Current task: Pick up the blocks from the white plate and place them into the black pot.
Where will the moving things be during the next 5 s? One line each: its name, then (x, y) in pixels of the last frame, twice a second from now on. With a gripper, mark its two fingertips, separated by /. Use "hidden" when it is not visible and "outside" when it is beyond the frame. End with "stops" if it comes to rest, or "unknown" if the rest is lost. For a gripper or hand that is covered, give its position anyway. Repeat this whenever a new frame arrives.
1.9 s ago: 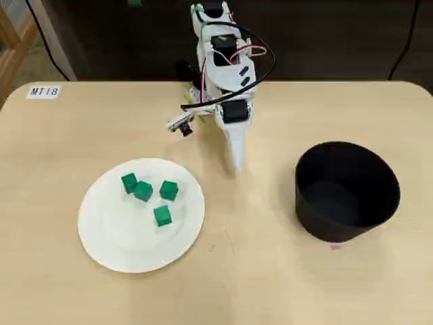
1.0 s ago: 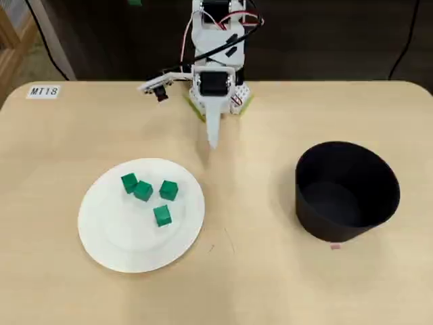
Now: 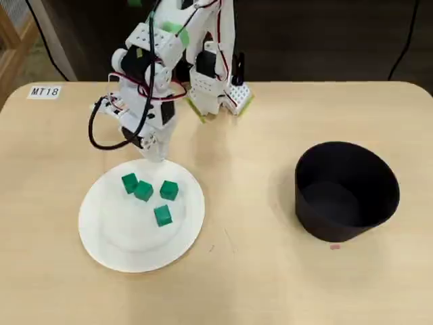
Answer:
green cube: (143, 191) (143, 191) (143, 191) (144, 192) (134, 192) (216, 180) (343, 164) (359, 174) (352, 197) (353, 221) (353, 221)
gripper: (159, 160)/(159, 160) (149, 169)/(136, 183) (153, 173)/(132, 201) (150, 181)/(133, 203) (141, 192)/(134, 199) (200, 193)/(198, 198) (364, 154)/(375, 157) (367, 181)/(379, 185) (336, 175)/(366, 195) (288, 182)/(288, 182) (159, 157)/(159, 157)

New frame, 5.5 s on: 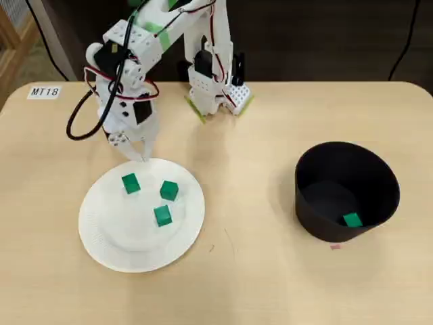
green cube: (130, 183) (130, 183) (130, 183) (130, 184) (105, 194) (285, 170) (346, 171) (338, 182) (325, 193) (311, 204) (309, 206)
gripper: (144, 157)/(144, 157) (135, 168)/(116, 175) (143, 169)/(116, 181) (137, 181)/(120, 189) (102, 199)/(90, 200) (300, 182)/(301, 182) (350, 175)/(357, 176) (348, 179)/(365, 182) (321, 182)/(321, 182) (188, 169)/(188, 169) (160, 170)/(160, 170)

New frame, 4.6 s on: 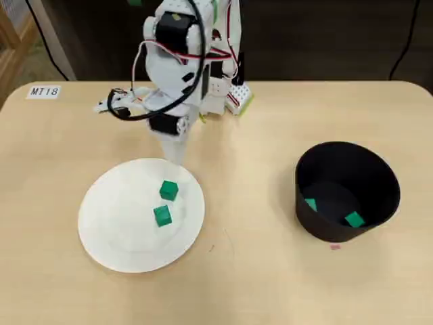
green cube: (162, 215) (162, 215) (162, 215) (162, 215) (162, 215) (161, 214) (143, 212) (257, 171) (355, 145) (344, 178) (330, 202)
gripper: (176, 163)/(176, 163) (159, 172)/(159, 172) (156, 182)/(156, 189) (154, 197)/(154, 224) (162, 198)/(166, 226) (162, 203)/(163, 212) (122, 220)/(117, 229) (277, 180)/(284, 183) (353, 153)/(362, 153) (348, 168)/(364, 169) (315, 168)/(316, 168)

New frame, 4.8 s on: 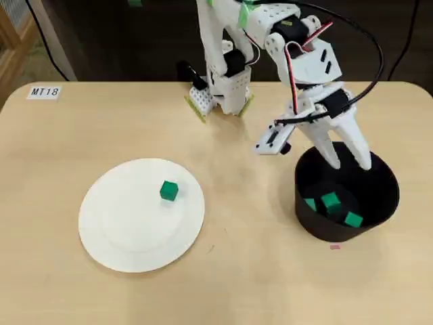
green cube: (332, 202) (328, 201) (325, 199) stops
green cube: (169, 190) (169, 190) (169, 190) (169, 190) (169, 190) (169, 190) (169, 190) (168, 193) (156, 206) (220, 183) (324, 151)
gripper: (339, 169)/(365, 171) (212, 167)/(212, 167) (167, 157)/(167, 157) (170, 159)/(164, 176) (167, 167)/(156, 205) (176, 176)/(159, 209) (176, 181)/(162, 209) (172, 191)/(160, 211) (165, 206)/(159, 214) (211, 200)/(207, 203) (351, 150)/(358, 148)

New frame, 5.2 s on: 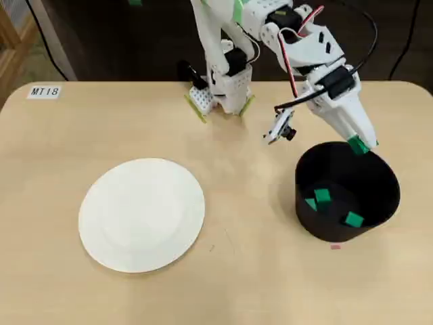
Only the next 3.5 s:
green cube: (354, 220) (354, 220) (346, 195) (344, 188) stops
green cube: (363, 143) (348, 204) (331, 213) (327, 213) stops
gripper: (365, 148)/(373, 147) (353, 166)/(367, 165) (314, 166)/(314, 166) (223, 158)/(223, 158) (223, 169)/(223, 169) stops

